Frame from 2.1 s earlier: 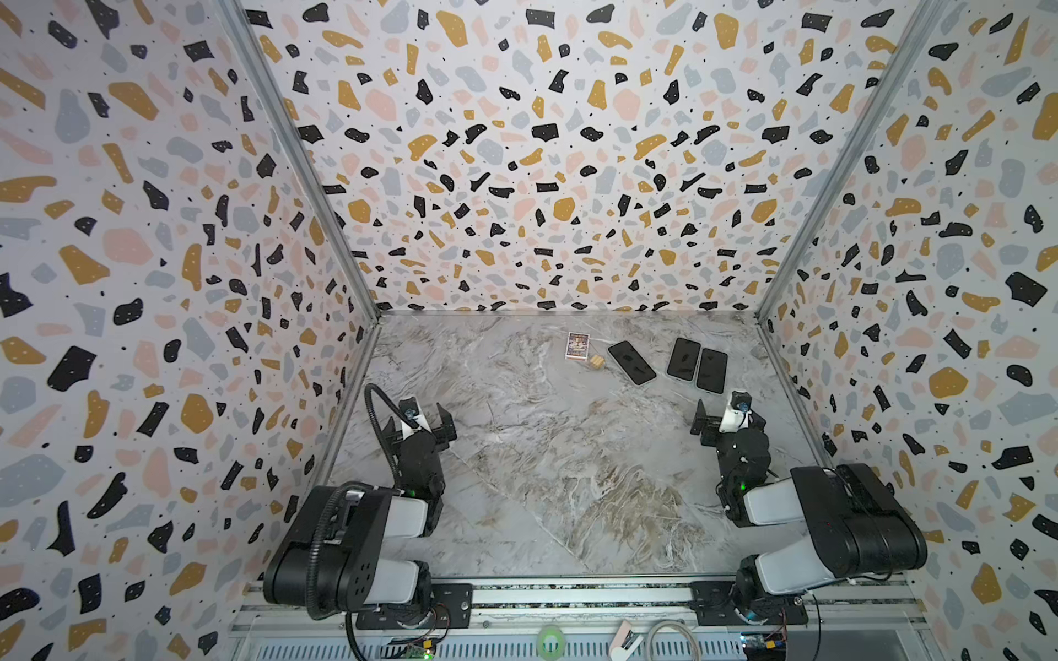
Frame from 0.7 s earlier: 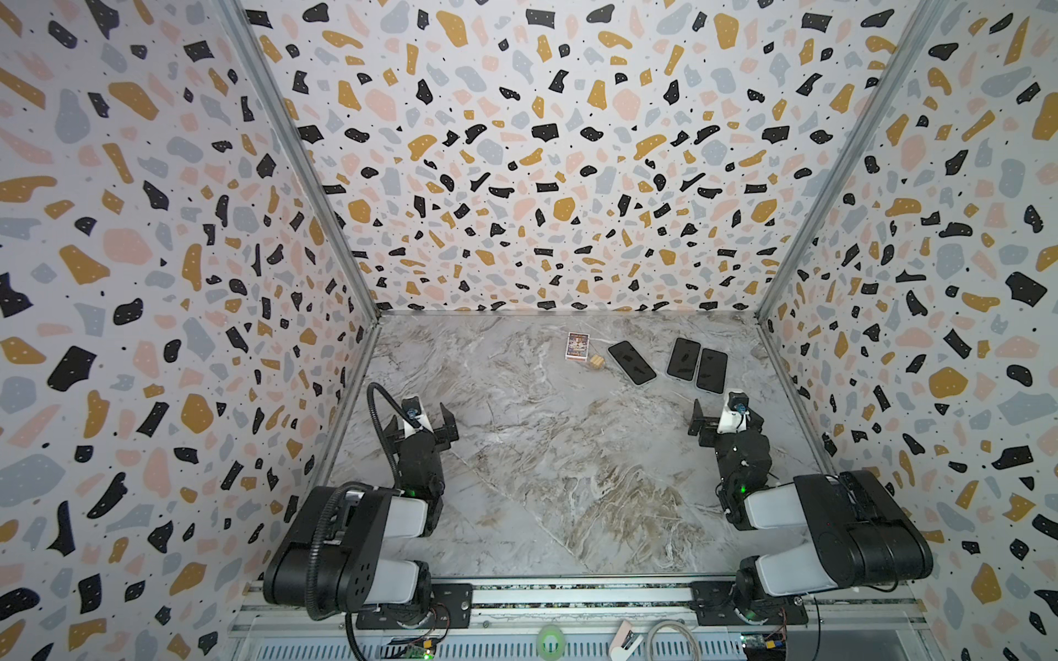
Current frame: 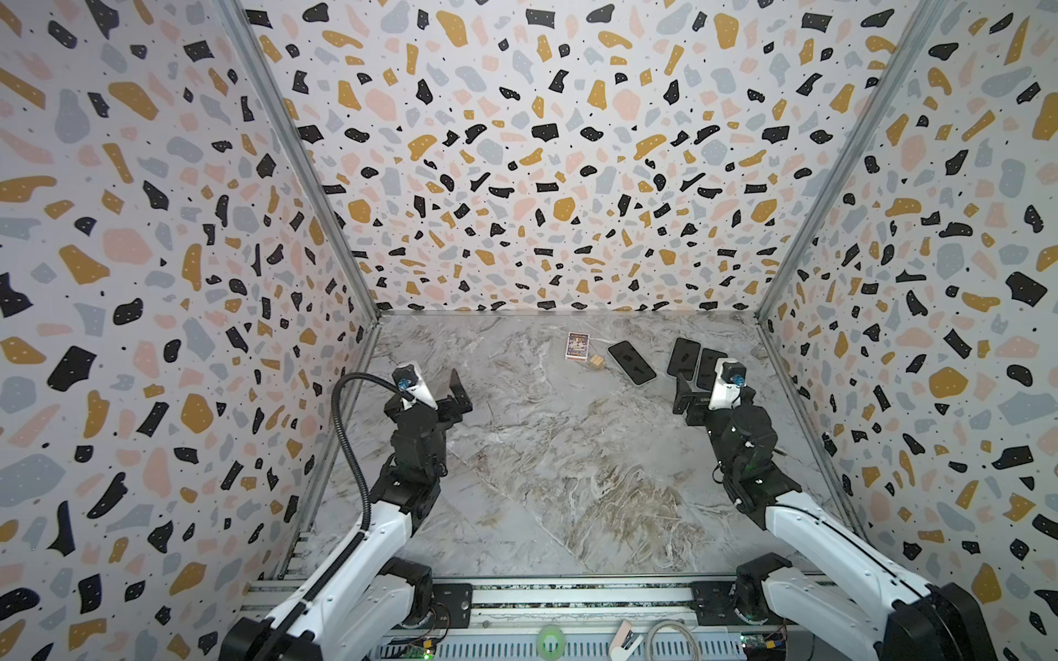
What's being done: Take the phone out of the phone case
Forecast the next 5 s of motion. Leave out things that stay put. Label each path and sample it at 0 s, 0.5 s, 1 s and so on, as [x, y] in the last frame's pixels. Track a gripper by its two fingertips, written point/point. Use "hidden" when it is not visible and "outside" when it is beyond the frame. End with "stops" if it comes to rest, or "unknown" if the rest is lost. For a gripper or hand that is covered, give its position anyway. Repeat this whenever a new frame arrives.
robot's left gripper: [408, 386]/[455, 373] [440, 408]/[482, 397] [456, 423]/[498, 414] [470, 432]/[514, 435] stops
robot's right gripper: [680, 376]/[725, 376] [659, 380]/[701, 378] [644, 368]/[684, 367] [628, 367]/[663, 362] [622, 375]/[653, 366] [621, 377]/[651, 367] [624, 379]/[654, 369] [625, 377]/[655, 367] [624, 376]/[654, 367] [623, 380]/[652, 370] [620, 371]/[648, 362]

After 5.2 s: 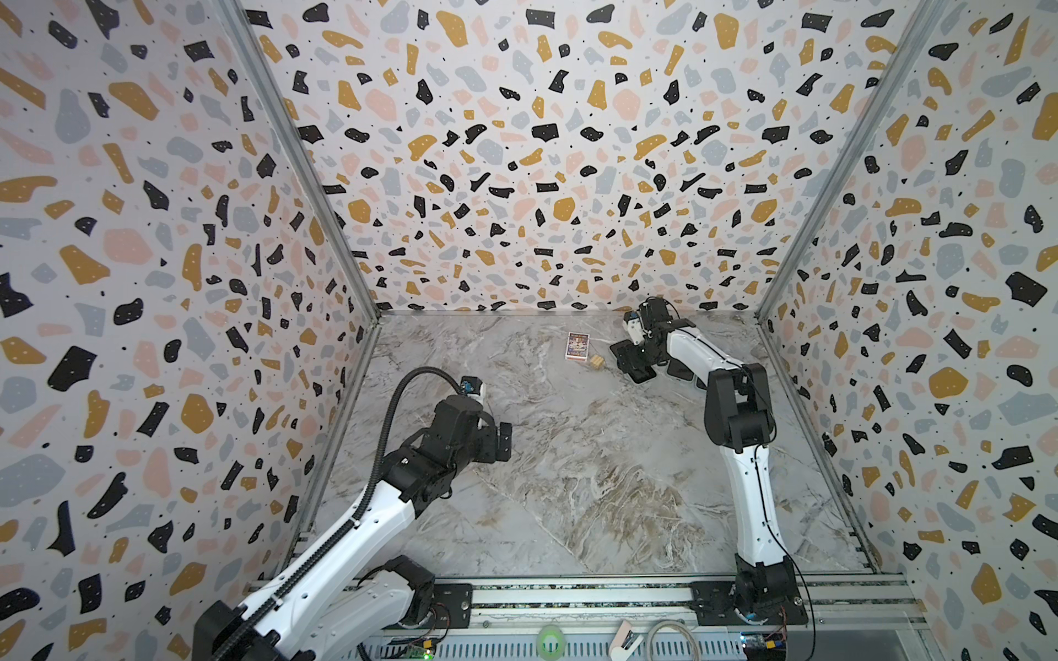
black phone in pale case: [633, 362] [633, 362] [635, 371] [638, 383] [631, 385] [611, 386] [597, 391] [588, 403] stops
robot's left gripper: [465, 426]/[510, 430] [464, 426]/[509, 430] [471, 426]/[515, 427] [505, 422]/[537, 413] [529, 417]/[549, 402] [555, 421]/[568, 402] [566, 415]/[574, 395] [570, 413]/[577, 394] [572, 407]/[576, 397] stops
robot's right gripper: [617, 365]/[644, 357] [619, 367]/[642, 360] [621, 373]/[645, 367] [623, 389]/[647, 382] [617, 390]/[641, 382] [597, 394]/[621, 383] [584, 399]/[607, 385] [575, 415]/[598, 399] [574, 421]/[596, 404] stops

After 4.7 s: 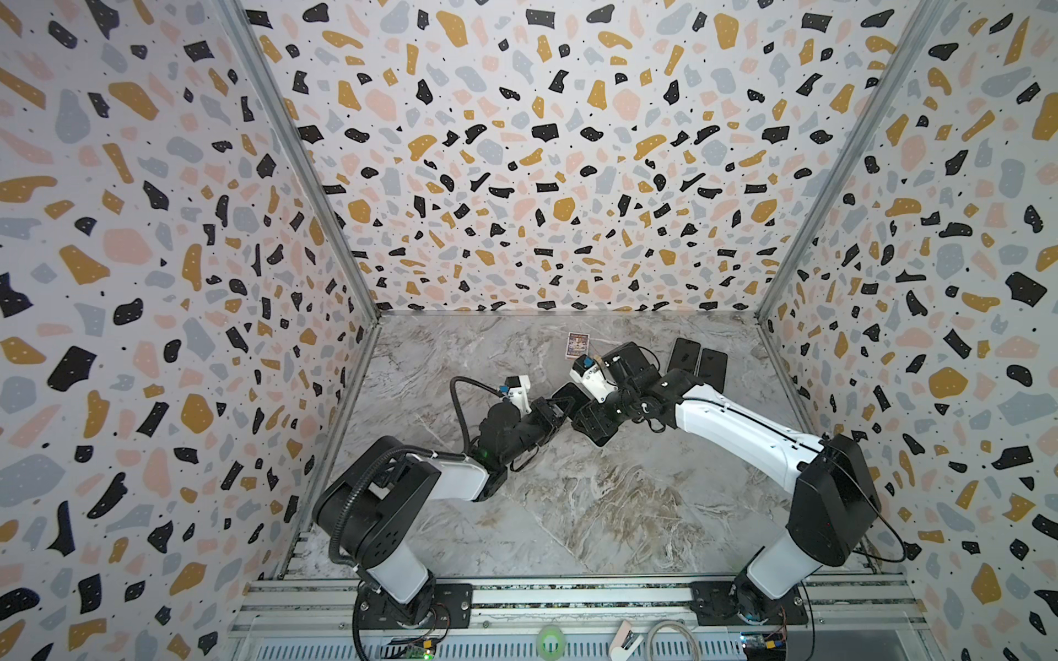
black phone in pale case: [585, 413] [580, 404] [565, 383] [552, 370] [544, 377] [542, 381] stops
robot's left gripper: [572, 403]/[573, 401] [568, 393]/[569, 391] [552, 370]/[553, 369] [524, 359]/[524, 358] [523, 368]/[522, 367] [520, 371]/[519, 370] stops
robot's right gripper: [573, 427]/[594, 408] [574, 419]/[601, 398] [604, 406]/[623, 388] [613, 431]/[613, 409] [591, 439]/[588, 421] [584, 437]/[581, 422] [576, 436]/[573, 426] [574, 435]/[572, 425] [574, 431]/[572, 423] stops

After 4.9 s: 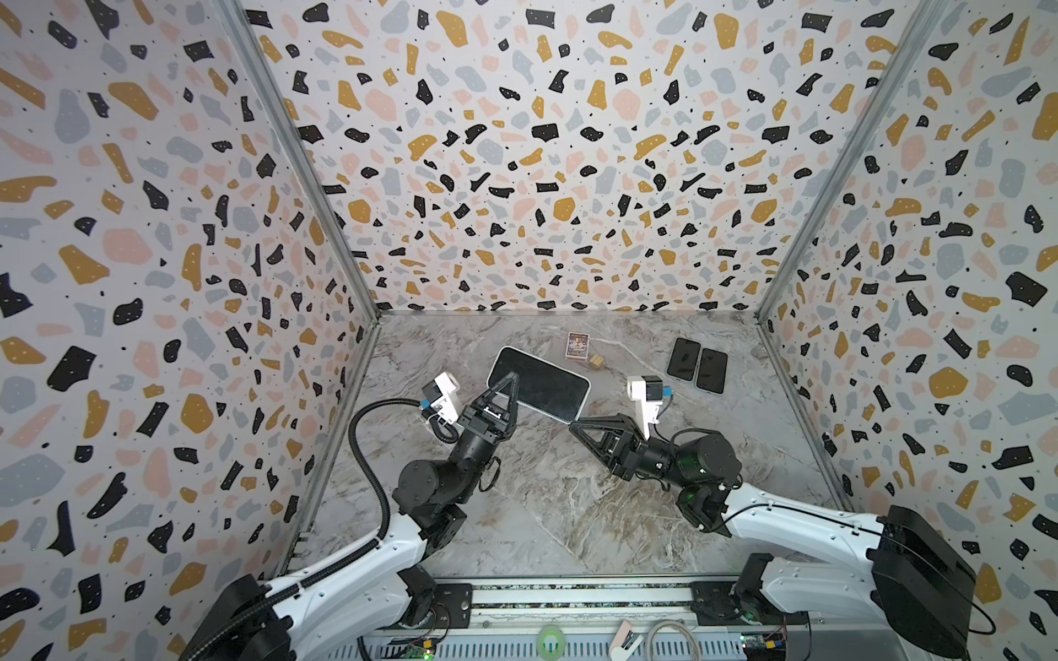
robot's right gripper: [571, 425]/[571, 423] [569, 425]/[569, 423] [564, 426]/[564, 424] [579, 446]/[577, 431] [577, 438]/[574, 424] [571, 433]/[570, 426] [571, 429]/[570, 426] [569, 426]/[569, 422] [567, 435]/[569, 422] [583, 450]/[582, 430] [577, 440]/[576, 423]

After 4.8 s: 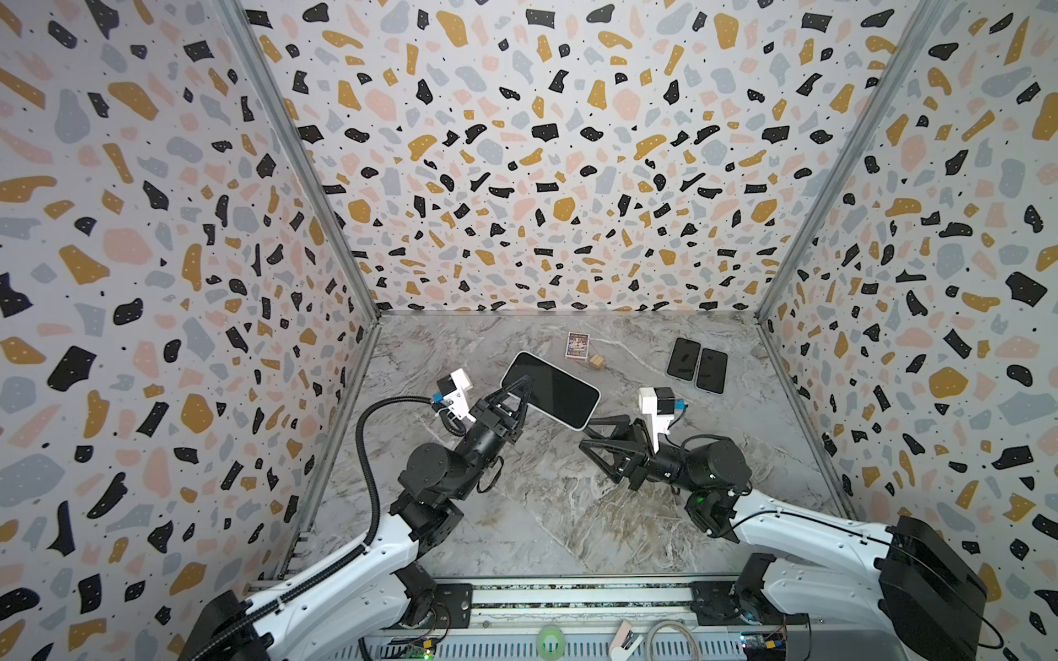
black phone in pale case: [550, 390] [550, 390] [552, 388] [554, 385] [554, 385] [562, 393] [581, 399] [589, 401] stops
robot's left gripper: [531, 379]/[531, 378] [531, 379]/[530, 377] [530, 378]/[529, 377] [534, 375]/[534, 373] [535, 373]/[535, 371] [545, 380]/[545, 378] [565, 383]/[566, 381] [576, 380]/[577, 379] stops
robot's right gripper: [581, 443]/[580, 424] [575, 435]/[574, 422] [573, 430]/[573, 425] [574, 428]/[575, 423] [572, 427]/[574, 422] [577, 435]/[582, 418] [629, 435]/[636, 418] [634, 436]/[632, 425] [636, 431]/[632, 423] stops

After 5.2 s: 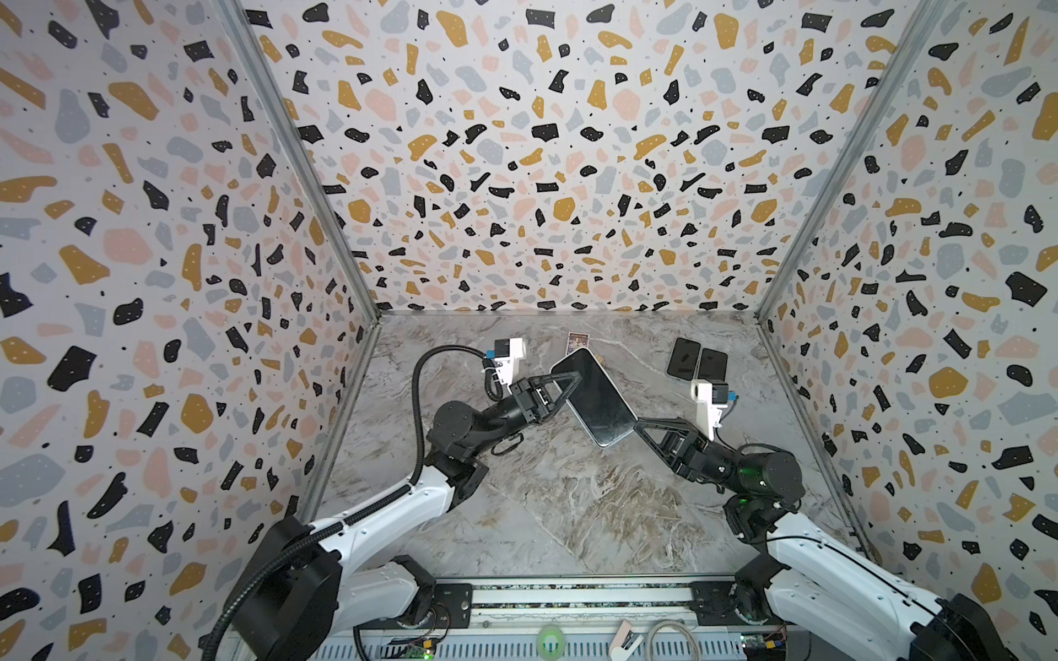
black phone in pale case: [593, 397] [601, 382] [604, 366] [611, 368] [605, 372] [609, 378] [610, 380] [610, 382] [611, 388] [613, 394] [613, 403]
robot's left gripper: [581, 377]/[580, 376] [588, 366]/[586, 365] [594, 343]/[591, 342] [602, 347]/[600, 346] [591, 350]/[591, 348] [598, 358]/[599, 356] [599, 360]/[600, 358] [602, 361]/[603, 360] [604, 364]/[605, 363] [606, 373]/[607, 372] [607, 380]/[609, 379]
robot's right gripper: [636, 425]/[634, 423] [643, 416]/[641, 414] [648, 396]/[646, 393] [641, 400]/[631, 387] [651, 430]/[646, 420] [637, 435]/[633, 430] [629, 431]/[626, 427] [631, 426]/[628, 423] [632, 421]/[629, 419] [633, 421]/[631, 421] [633, 429]/[632, 429]

